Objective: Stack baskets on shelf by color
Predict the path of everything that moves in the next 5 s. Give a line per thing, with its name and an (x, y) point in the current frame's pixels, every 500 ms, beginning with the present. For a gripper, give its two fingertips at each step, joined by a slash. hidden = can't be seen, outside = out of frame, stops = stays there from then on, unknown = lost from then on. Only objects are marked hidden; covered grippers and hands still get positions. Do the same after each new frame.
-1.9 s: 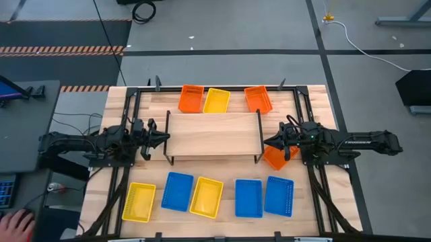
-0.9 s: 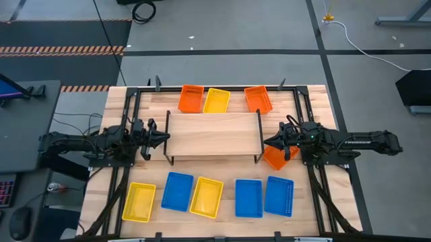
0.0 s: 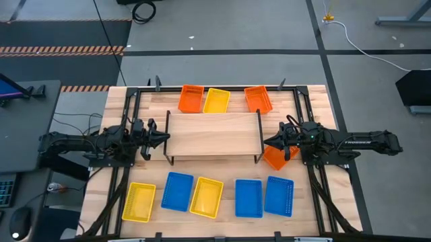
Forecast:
robot's left gripper: (171, 135)/(171, 136) (171, 135)/(171, 136) (170, 124)/(170, 125) (184, 107)/(184, 107) (188, 86)/(188, 87) (190, 80)/(192, 82) (182, 68)/(188, 72) (168, 78)/(176, 80) (174, 88)/(182, 90) (179, 94)/(186, 96) (181, 99)/(183, 99)
robot's right gripper: (264, 142)/(264, 141) (264, 142)/(264, 141) (264, 142)/(264, 141) (265, 134)/(265, 134) (282, 113)/(282, 112) (318, 80)/(318, 79) (303, 56)/(303, 56) (246, 78)/(252, 76) (242, 93)/(251, 90) (245, 99)/(253, 96) (244, 103)/(252, 100)

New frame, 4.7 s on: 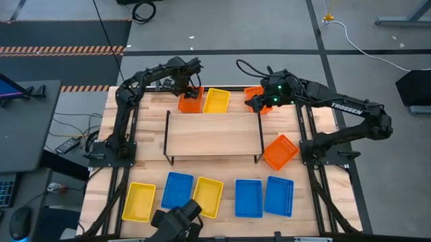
orange plastic basket: (191, 99) (191, 100) (189, 86) (188, 101) (187, 118) (184, 130) stops
robot's left gripper: (178, 96)/(185, 98) (182, 97)/(182, 98) (180, 85)/(180, 85) (177, 99)/(177, 99) (174, 118)/(175, 118) (170, 133)/(172, 133) (167, 129)/(173, 129) (174, 125)/(180, 125) (178, 160)/(184, 161) (187, 177)/(194, 179) (176, 191)/(184, 195)
robot's right gripper: (244, 103)/(252, 99) (244, 103)/(252, 100) (245, 102)/(252, 99) (244, 107)/(250, 104) (245, 111)/(251, 106) (250, 121)/(254, 115) (250, 121)/(255, 115) (251, 121)/(255, 115) (257, 121)/(262, 116) (270, 130)/(275, 127) (273, 139)/(279, 135)

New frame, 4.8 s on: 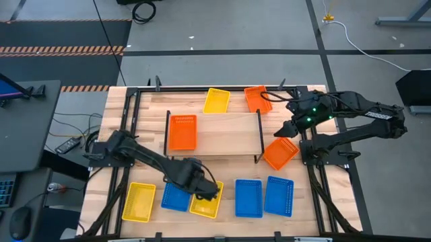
blue plastic basket: (178, 192) (178, 192) (176, 192) (179, 192) (181, 193) (181, 193) (182, 193) (187, 191) (197, 175) (209, 145) (217, 128)
robot's left gripper: (186, 184)/(194, 187) (188, 202)/(195, 204) (180, 210)/(186, 212) (180, 205)/(186, 207) (184, 200)/(190, 202) (162, 189)/(169, 190) (166, 195)/(172, 195) (174, 193)/(175, 193) (189, 180)/(190, 180) (209, 142)/(209, 142) (205, 126)/(206, 126)
robot's right gripper: (274, 136)/(280, 134) (275, 144)/(279, 139) (279, 147)/(282, 139) (278, 146)/(282, 138) stops

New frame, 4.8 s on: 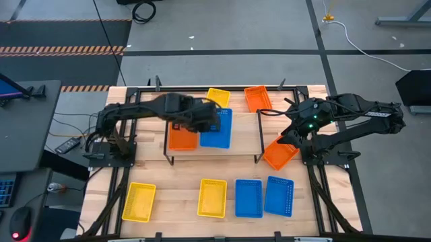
blue plastic basket: (216, 128) (218, 127) (219, 127) (219, 127) (219, 128) (217, 130) (216, 133) (214, 133) (212, 133) (210, 134) (209, 135)
robot's left gripper: (204, 128)/(205, 128) (202, 129)/(204, 129) (213, 119)/(217, 120) (223, 129)/(225, 133) (218, 139)/(218, 150) (217, 142)/(218, 150) (215, 149)/(216, 151) (209, 150)/(210, 152) (208, 151)/(208, 153) (206, 152)/(206, 155) (208, 148)/(209, 153)

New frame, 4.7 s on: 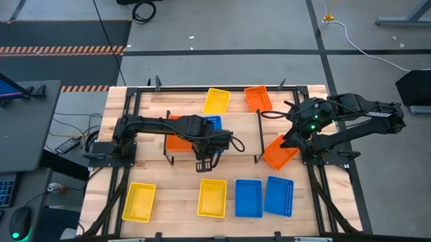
yellow plastic basket: (212, 198) (212, 198) (212, 198) (212, 198) (212, 198) (212, 198) (212, 198) (212, 198) (213, 195) (220, 183) (234, 160)
robot's left gripper: (206, 152)/(206, 155) (211, 143)/(213, 149) (209, 150)/(212, 157) (201, 181)/(203, 188) (198, 190)/(200, 198) (198, 204)/(201, 212) (197, 212)/(201, 218) (209, 221)/(212, 228) (212, 220)/(214, 228) (210, 217)/(213, 225) (216, 205)/(219, 213)
robot's right gripper: (280, 148)/(283, 140) (277, 140)/(280, 134) (276, 155)/(279, 147) (274, 184)/(278, 175) (255, 196)/(258, 188) (239, 212)/(239, 199) (225, 231)/(223, 217) (216, 226)/(215, 213) (217, 213)/(218, 205) (226, 215)/(226, 214) (242, 202)/(242, 202)

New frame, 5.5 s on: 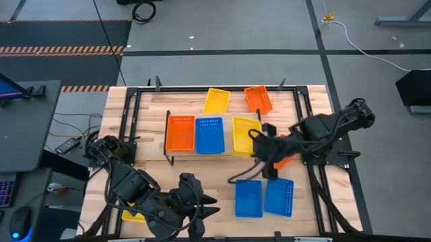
robot's left gripper: (218, 201)/(220, 209) (202, 185)/(205, 193) (203, 169)/(205, 176) (206, 162)/(208, 169) (207, 158)/(209, 164) (209, 143)/(212, 151) (228, 136)/(232, 143) (227, 128)/(230, 135) (217, 113)/(219, 120) (201, 115)/(202, 121) (197, 100)/(199, 106)
robot's right gripper: (252, 156)/(252, 155) (250, 153)/(250, 153) (249, 148)/(249, 148) (251, 153)/(251, 148) (265, 159)/(266, 154) (286, 144)/(288, 139) (286, 121)/(290, 116) (266, 110)/(272, 108) (263, 99)/(269, 98) (261, 105)/(265, 102) (264, 112)/(266, 107)

